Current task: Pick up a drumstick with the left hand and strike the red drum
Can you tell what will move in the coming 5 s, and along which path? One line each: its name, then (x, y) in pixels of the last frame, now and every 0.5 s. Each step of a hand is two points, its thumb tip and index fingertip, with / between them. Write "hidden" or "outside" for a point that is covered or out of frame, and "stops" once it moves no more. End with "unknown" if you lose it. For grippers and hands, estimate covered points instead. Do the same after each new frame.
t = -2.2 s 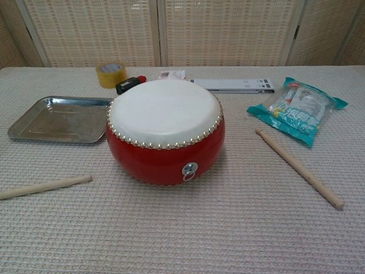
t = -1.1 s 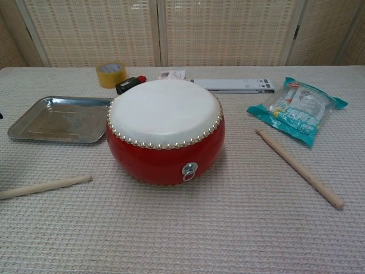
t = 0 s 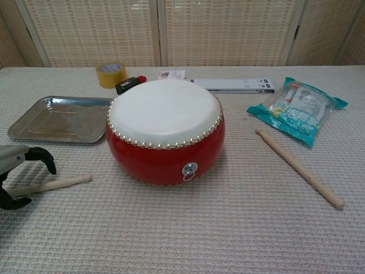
wooden drumstick: (33, 189) (31, 195) (31, 196) (31, 194) (30, 183) (26, 151) (24, 128) (16, 141) (8, 147) (16, 142) (22, 136)
left robot hand: (30, 200)/(54, 173) (31, 212)/(55, 188) (46, 203)/(63, 188) (51, 200)/(63, 191) (49, 188)/(60, 178) (34, 149)/(40, 133) (12, 115)/(14, 99) (5, 117)/(10, 104) (13, 120)/(21, 107) (20, 125)/(42, 108) (39, 119)/(50, 108)

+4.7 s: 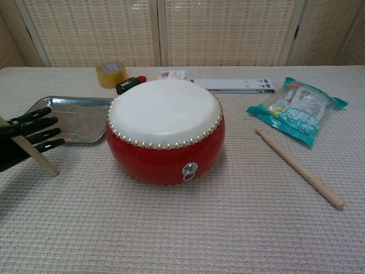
wooden drumstick: (20, 140) (24, 132) (25, 135) (39, 122) (36, 120) (34, 135) (36, 137) (34, 136) (40, 138) (40, 134) (24, 100)
left robot hand: (20, 130)/(50, 110) (52, 112)/(49, 107) (50, 105)/(53, 111) (61, 111)/(58, 112) (66, 122)/(58, 119) (66, 135)/(57, 127) (74, 151)/(60, 134) (78, 164)/(60, 141) (85, 181)/(64, 157) (80, 170)/(63, 159) (58, 138)/(44, 128)

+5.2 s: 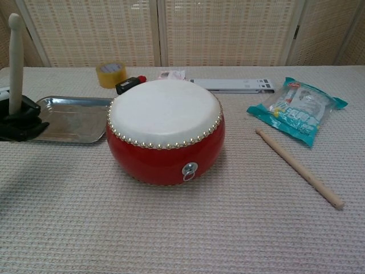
wooden drumstick: (16, 83) (44, 82) (92, 93) (98, 69) (106, 91) (108, 71) (111, 79) (112, 81) (111, 81) (96, 69) (72, 56)
left robot hand: (48, 124)/(35, 113) (54, 105)/(46, 96) (76, 102)/(75, 92) (87, 92)/(83, 82) (87, 99)/(88, 91) (96, 91)/(93, 81) (92, 90)/(92, 83) (94, 93)/(94, 84) (94, 95)/(95, 86) (84, 88)/(82, 79) (64, 79)/(60, 69)

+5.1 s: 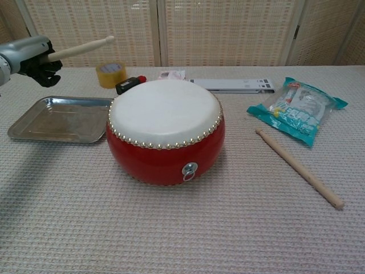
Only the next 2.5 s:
wooden drumstick: (67, 53) (76, 82) (91, 101) (98, 110) (104, 117) (104, 118)
left robot hand: (60, 77)/(55, 67) (63, 97)/(62, 88) (72, 106)/(77, 104) (72, 113)/(85, 97) (70, 120)/(92, 84) (56, 94)/(71, 54)

